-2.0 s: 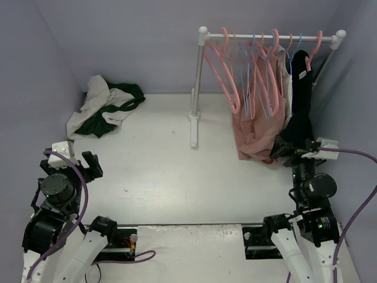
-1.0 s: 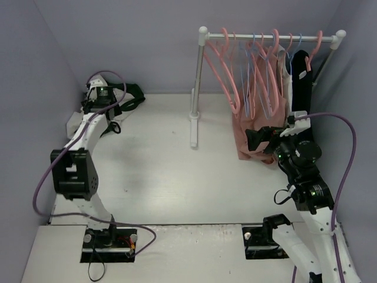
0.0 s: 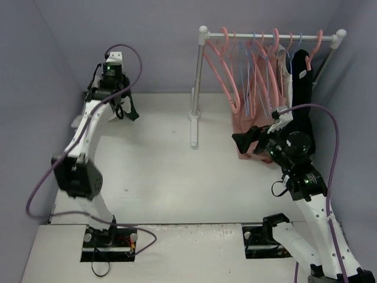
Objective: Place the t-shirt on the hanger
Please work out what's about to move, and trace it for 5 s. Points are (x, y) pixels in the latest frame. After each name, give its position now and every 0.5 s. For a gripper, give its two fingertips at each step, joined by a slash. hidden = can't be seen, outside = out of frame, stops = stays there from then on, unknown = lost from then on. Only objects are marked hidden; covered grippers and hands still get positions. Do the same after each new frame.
green and white t-shirt: (106, 105) (168, 173) (161, 175) (159, 175) (165, 160) stops
robot's left gripper: (122, 91)/(122, 91) (124, 147)/(124, 147) (123, 147)/(123, 147) (121, 148)/(121, 148) (116, 148)/(116, 148) (113, 156)/(126, 154) (111, 155)/(123, 154) (116, 158)/(127, 157) (120, 159)/(131, 159) (132, 157)/(143, 158) (139, 158)/(150, 159)
robot's right gripper: (233, 135)/(250, 130) (188, 154)/(200, 146) (177, 187)/(188, 177) (174, 206)/(184, 191) (191, 177)/(191, 177) (200, 147)/(215, 141) (165, 177)/(175, 171) (161, 186)/(172, 181) (162, 186)/(171, 182) (171, 181)/(171, 181) (173, 180)/(173, 180)

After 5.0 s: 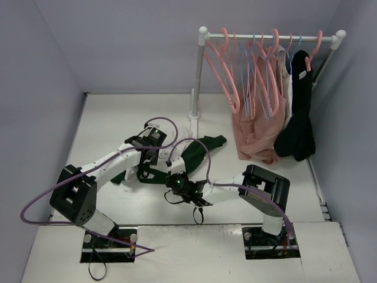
green and white t-shirt: (163, 159) (162, 156) (156, 147) (126, 104) (139, 121) (158, 156) stops
robot's left gripper: (139, 158)/(150, 160) (145, 161)/(147, 161) (134, 128)/(134, 128) (82, 54)/(82, 54) (115, 115)/(115, 115) (134, 159)/(134, 159) (138, 147)/(138, 147) (141, 149)/(141, 149) stops
robot's right gripper: (174, 180)/(174, 180) (175, 181)/(175, 181) (172, 161)/(172, 161) (175, 50)/(175, 50) (176, 112)/(176, 112) (190, 162)/(190, 162) (183, 130)/(197, 120) (219, 72)/(234, 66) (218, 81)/(228, 76) (216, 80)/(229, 75) (236, 57)/(245, 56)

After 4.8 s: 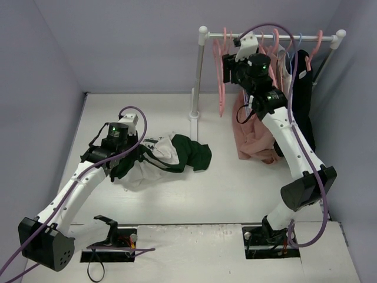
thin pink wire hanger: (224, 74) (227, 74) (222, 74) (222, 74) (228, 74) (228, 74) (229, 72) (235, 69) (242, 92) (244, 124) (234, 135)
robot's right gripper: (225, 66)/(239, 62) (232, 61)/(241, 60) (226, 64)/(234, 64) (222, 70)/(231, 69) (224, 88)/(231, 88) (235, 86)/(237, 85) (232, 89)/(232, 89) (240, 81)/(240, 81) (248, 100)/(248, 100) (240, 139)/(240, 139) (239, 155)/(239, 155)

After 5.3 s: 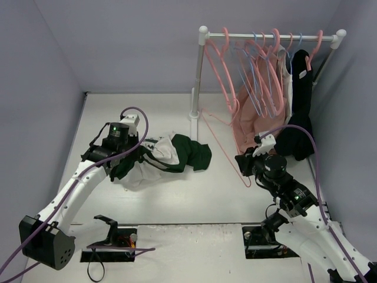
green and white t-shirt: (158, 159) (156, 157) (153, 155) (153, 155) (151, 154) (148, 152) (147, 150) (148, 146) (149, 141) stops
thin pink wire hanger: (229, 141) (201, 157) (190, 156) (186, 151) (177, 145) (169, 141) (168, 144) (172, 132) (171, 126) (171, 123) (169, 122)
robot's left gripper: (141, 151)/(141, 151) (134, 139)/(134, 139) (133, 133)/(133, 133) (135, 135)/(135, 135) (139, 133)/(139, 133) (119, 115)/(119, 115) (125, 127)/(125, 127) (130, 115)/(130, 115) (146, 89)/(146, 89) (156, 108)/(156, 108) (152, 105)/(160, 113)
robot's right gripper: (235, 157)/(235, 157) (217, 167)/(217, 167) (209, 164)/(209, 164) (206, 161)/(206, 161) (198, 154)/(198, 154) (187, 151)/(187, 151) (187, 156)/(187, 156) (191, 144)/(191, 144) (193, 116)/(193, 116) (185, 133)/(185, 133) (185, 131)/(185, 131)

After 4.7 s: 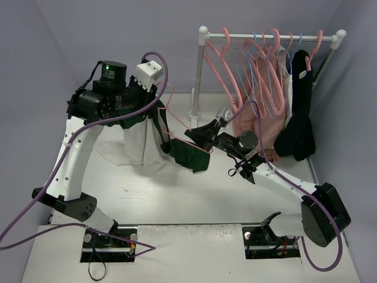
green and white t-shirt: (149, 139) (149, 141) (148, 143) (148, 145) (148, 146) (148, 155) (146, 157) (144, 156) (149, 158) (154, 157) (154, 147)
thin pink wire hanger: (171, 122) (169, 122) (167, 126) (165, 129) (163, 132) (154, 128) (148, 122) (146, 120) (147, 131) (151, 137) (154, 122)
robot's left gripper: (155, 106)/(157, 108) (150, 104)/(158, 114) (143, 110)/(150, 120) (149, 118)/(149, 119) (155, 122)/(155, 123) (149, 131)/(149, 131) (137, 123)/(138, 123) (136, 124)/(136, 124) (132, 137)/(132, 137) (138, 142)/(138, 142) (143, 124)/(143, 124)
robot's right gripper: (185, 132)/(185, 132) (184, 131)/(184, 131) (182, 133)/(182, 133) (183, 134)/(183, 134) (180, 136)/(180, 136) (185, 127)/(194, 116) (183, 134)/(191, 130) (162, 149)/(169, 145) (183, 137)/(183, 137) (200, 122)/(200, 122) (195, 104)/(195, 104)

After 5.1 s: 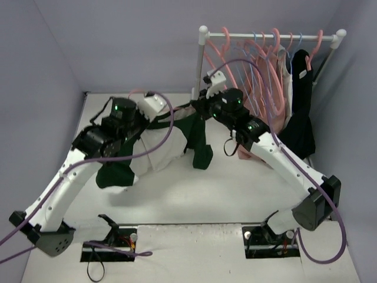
green and white t-shirt: (154, 145) (152, 156) (152, 165) (156, 163) (159, 162) (164, 162) (162, 160) (168, 158) (164, 116) (170, 71) (185, 117)
thin pink wire hanger: (154, 119) (154, 132) (158, 142) (163, 142) (167, 144) (169, 144) (166, 140) (167, 135) (157, 75) (173, 26) (187, 75)
robot's left gripper: (143, 121)/(143, 121) (144, 104)/(144, 104) (153, 140)/(153, 140) (160, 135)/(160, 135) (163, 139)/(164, 139) (165, 142)/(165, 142) (157, 137)/(158, 137) (123, 108)/(134, 117) (83, 99)/(100, 102) (72, 102)/(91, 104) (84, 103)/(101, 105)
robot's right gripper: (192, 104)/(192, 104) (158, 87)/(158, 87) (164, 131)/(164, 131) (169, 126)/(175, 121) (198, 121)/(205, 109) (195, 140)/(197, 128) (192, 139)/(192, 139) (198, 133)/(198, 133) (192, 85)/(192, 85) (204, 40)/(204, 39) (213, 98)/(213, 98)

